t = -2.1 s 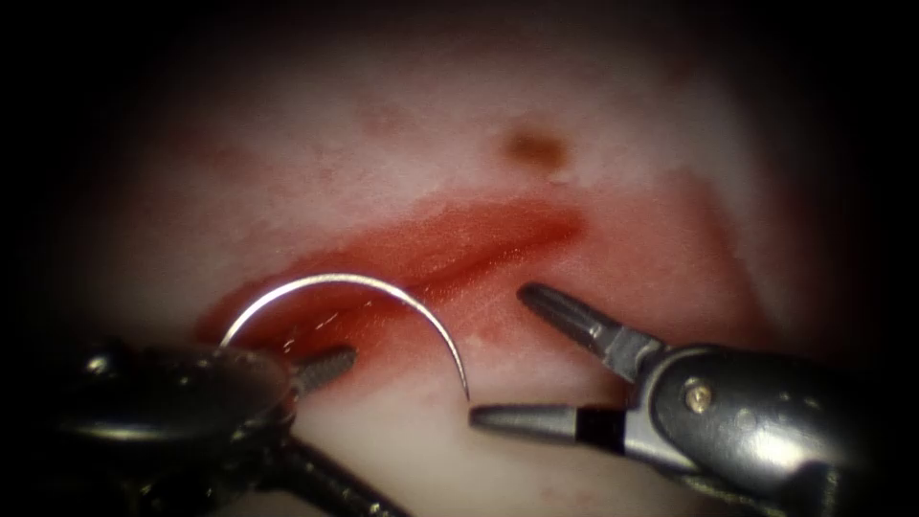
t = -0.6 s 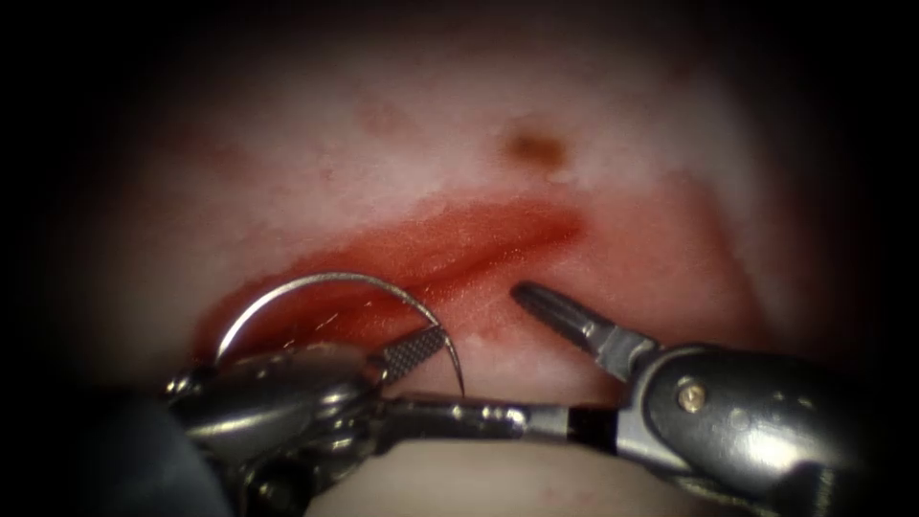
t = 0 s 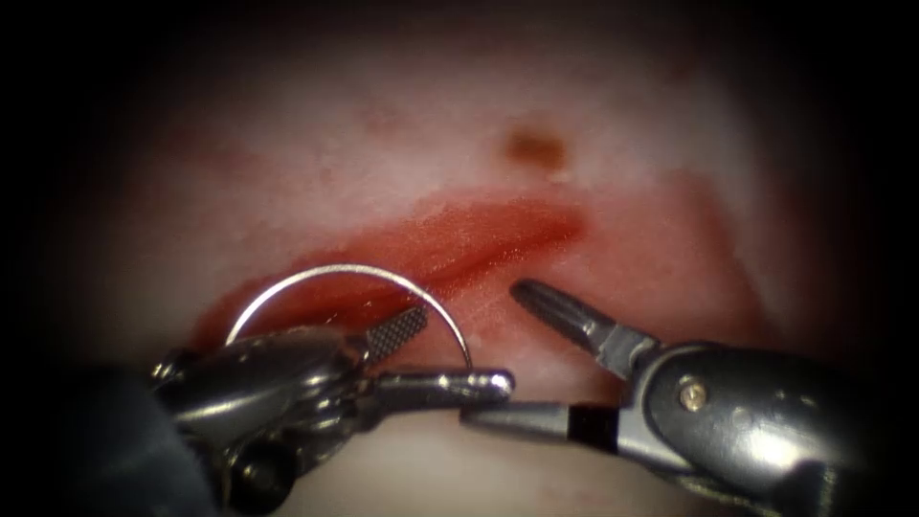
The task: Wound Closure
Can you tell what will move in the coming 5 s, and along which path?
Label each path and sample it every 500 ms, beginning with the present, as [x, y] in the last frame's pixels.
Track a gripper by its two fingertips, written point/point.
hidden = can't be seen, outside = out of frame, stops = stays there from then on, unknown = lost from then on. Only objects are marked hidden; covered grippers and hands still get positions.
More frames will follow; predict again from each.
curved suture needle: [352, 310] [353, 310] [355, 309] [352, 304] [349, 300] [364, 356] [370, 378] [368, 381] [361, 383] [366, 369] [456, 361]
blue suture thread: hidden hidden hidden hidden hidden hidden hidden hidden hidden [196, 340] [278, 252]
left gripper: [424, 316]/[513, 383] [428, 319]/[508, 366] [437, 322]/[510, 359] [464, 343]/[503, 361] [491, 365]/[497, 363] [478, 439]/[483, 435] [468, 470]/[472, 465] [464, 474]/[469, 470] [455, 473]/[465, 483] [435, 451]/[463, 510] [418, 442]/[446, 513]
right gripper: [514, 287]/[461, 416] [513, 284]/[459, 414] [538, 274]/[481, 406] [536, 275]/[479, 407] [534, 276]/[477, 408] [519, 241]/[463, 382] [471, 233]/[420, 375] [411, 236]/[366, 372] [373, 251]/[338, 366] [378, 283]/[370, 313] [466, 254]/[454, 287]

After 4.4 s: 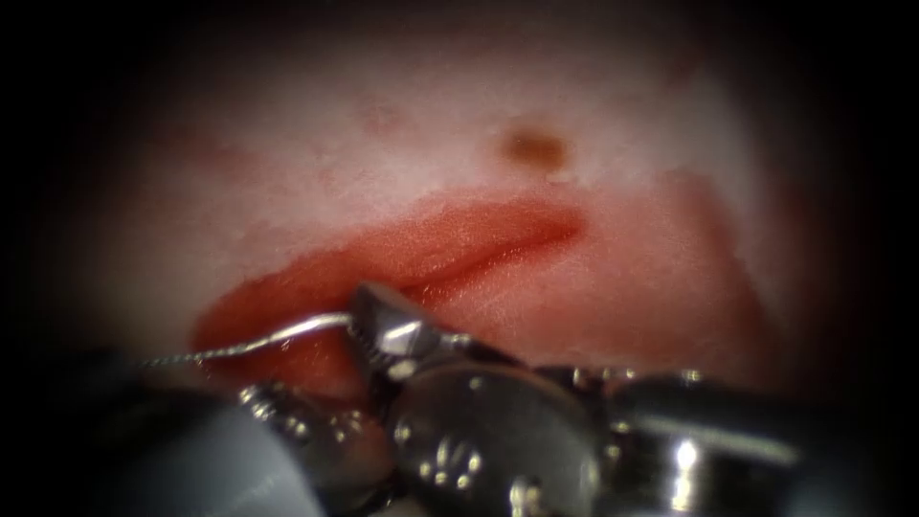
curved suture needle: [347, 371] [438, 363] [528, 355] [593, 352] [556, 367] [520, 382] [489, 373] [459, 344] [440, 333] [464, 364] [479, 371]
blue suture thread: [179, 358] [262, 270] [344, 182] [423, 112] [493, 113] [564, 114] [587, 104] [552, 84] [480, 76] [508, 99] [528, 107]
left gripper: [438, 452]/[467, 510] [422, 444]/[450, 512] [405, 435]/[433, 515] [401, 428]/[426, 510] [443, 429]/[462, 475] [486, 429]/[497, 440] [517, 432]/[525, 427] [526, 438]/[535, 423] [507, 467]/[518, 434] [529, 510]/[540, 481] [543, 515]/[554, 492]
right gripper: [360, 289]/[353, 319] [449, 259]/[437, 292] [537, 230]/[521, 265] [599, 210]/[582, 248] [558, 223]/[546, 265] [517, 237]/[510, 282] [494, 219]/[482, 289] [494, 185]/[466, 298] [517, 192]/[476, 313] [497, 225]/[467, 296] [473, 239]/[450, 290]

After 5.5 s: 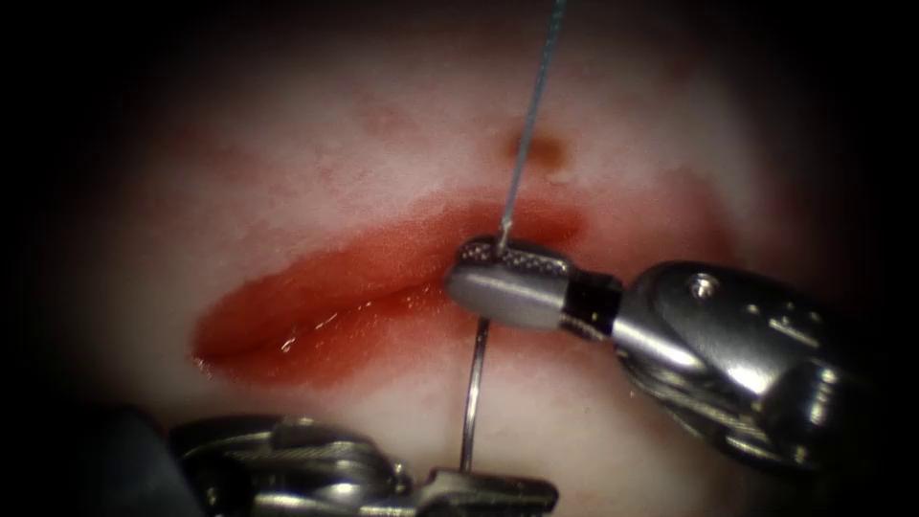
curved suture needle: [482, 373] [498, 357] [492, 290] [338, 196] [192, 137] [235, 178] [230, 191] [243, 217] [250, 218] [243, 224] [258, 256]
blue suture thread: [534, 109] [580, 96] [589, 57] [309, 89] hidden [201, 289] [179, 294] [194, 335] [194, 359] [182, 366] [201, 373]
left gripper: [546, 515]/[557, 494] [378, 479]/[375, 507] [253, 432]/[253, 515] [346, 418]/[351, 439] [382, 419]/[388, 438] [395, 401]/[401, 419] [401, 401]/[406, 416] [405, 412]/[411, 428] stops
right gripper: [459, 253]/[448, 281] [483, 206]/[472, 238] [485, 108]/[472, 145] [283, 42]/[283, 86] [147, 18]/[147, 59] [178, 54]/[177, 93] [167, 70]/[165, 106] [175, 95]/[175, 135] [164, 109]/[165, 142] [145, 125]/[148, 158] [138, 181]/[151, 220]

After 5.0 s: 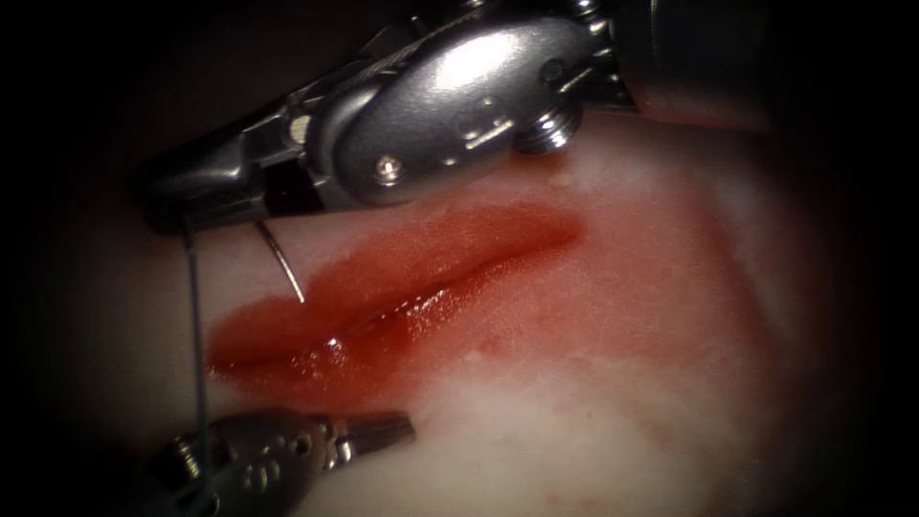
curved suture needle: [258, 256] [258, 273] [276, 298] [287, 290] [291, 270] [295, 261] [299, 253] [293, 257] [289, 256] [290, 265] [296, 289]
blue suture thread: [201, 373] [194, 388] [225, 406] [211, 380] [175, 308] [182, 230] [189, 152] [203, 118] [214, 96] [236, 82] [241, 79]
left gripper: [408, 418]/[414, 434] [408, 418]/[414, 435] [407, 424]/[412, 441] [400, 446]/[406, 463] [393, 477]/[400, 493] [395, 488]/[401, 504] [396, 500]/[402, 515] [397, 501]/[403, 515] [398, 502]/[404, 515] [397, 504]/[402, 515] [376, 501]/[381, 515]
right gripper: [138, 181]/[151, 220] [131, 214]/[146, 253] [154, 252]/[171, 287] [179, 225]/[196, 260] [196, 168]/[207, 205] [210, 145]/[217, 182] [224, 121]/[227, 159] [225, 118]/[224, 156] [227, 116]/[223, 152] [237, 123]/[232, 159] [244, 159]/[238, 192]

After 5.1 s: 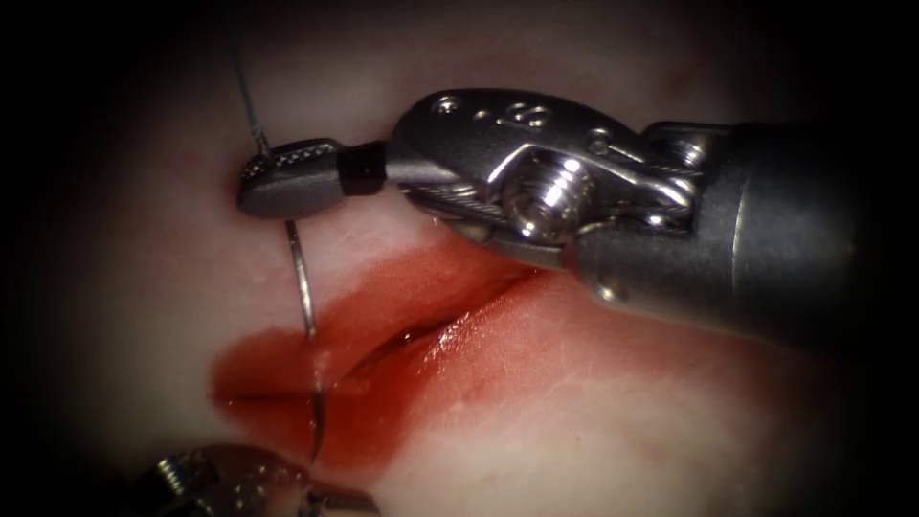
curved suture needle: [297, 294] [304, 315] [311, 320] [317, 321] [323, 323] [323, 323] [322, 323] [321, 322] [312, 337] [299, 402] [234, 454]
blue suture thread: [241, 79] [252, 91] [258, 91] [264, 89] [269, 87] [269, 86] [267, 86] [267, 85] [266, 94] [296, 126] [263, 187]
left gripper: [370, 500]/[376, 515] [354, 500]/[359, 515] [341, 457]/[346, 503] [329, 402]/[333, 486] [317, 348]/[320, 469] [355, 353]/[345, 477] [398, 377]/[378, 480] [408, 416]/[401, 448] [398, 437]/[390, 468] [379, 501]/[368, 515] [266, 515]/[256, 515]
right gripper: [246, 168]/[238, 200] [259, 228]/[250, 251] [266, 236]/[257, 259] [271, 231]/[263, 255] [276, 226]/[269, 252] [275, 225]/[268, 251] [273, 225]/[266, 251] [277, 217]/[270, 253] [293, 181]/[274, 262] [307, 145]/[263, 234] [310, 145]/[266, 234]

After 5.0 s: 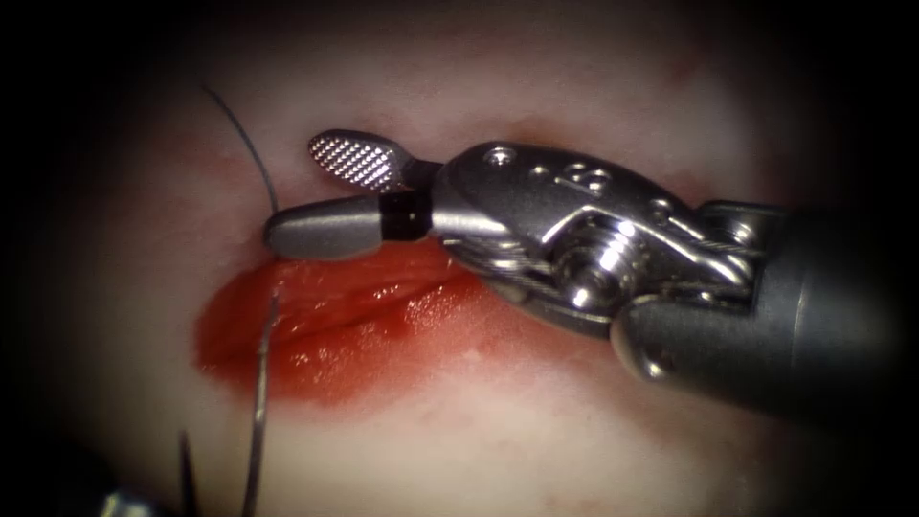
curved suture needle: [234, 454] [184, 381] [178, 363] [172, 345] [175, 373] [161, 408] [169, 416] [172, 422] [165, 420] [155, 407] [154, 398]
blue suture thread: [263, 187] [241, 172] [239, 174] [237, 175] [247, 175] [256, 187] [263, 198] [263, 219] [271, 266] [305, 314] [321, 335]
left gripper: [266, 515]/[256, 515] [227, 461]/[210, 514] [242, 454]/[227, 500] [257, 447]/[244, 485] [210, 462]/[201, 478] [169, 506]/[161, 515] [165, 514]/[157, 515] [162, 513]/[154, 515] [140, 502]/[131, 515] [122, 485]/[113, 499] [120, 481]/[111, 495]
right gripper: [310, 145]/[266, 234] [312, 152]/[299, 218] [294, 149]/[286, 195] [277, 145]/[273, 171] [280, 139]/[276, 164] [273, 159]/[270, 184] [238, 217]/[244, 243] [233, 306]/[243, 326] [288, 378]/[299, 398] [368, 440]/[382, 459] [440, 478]/[456, 497]

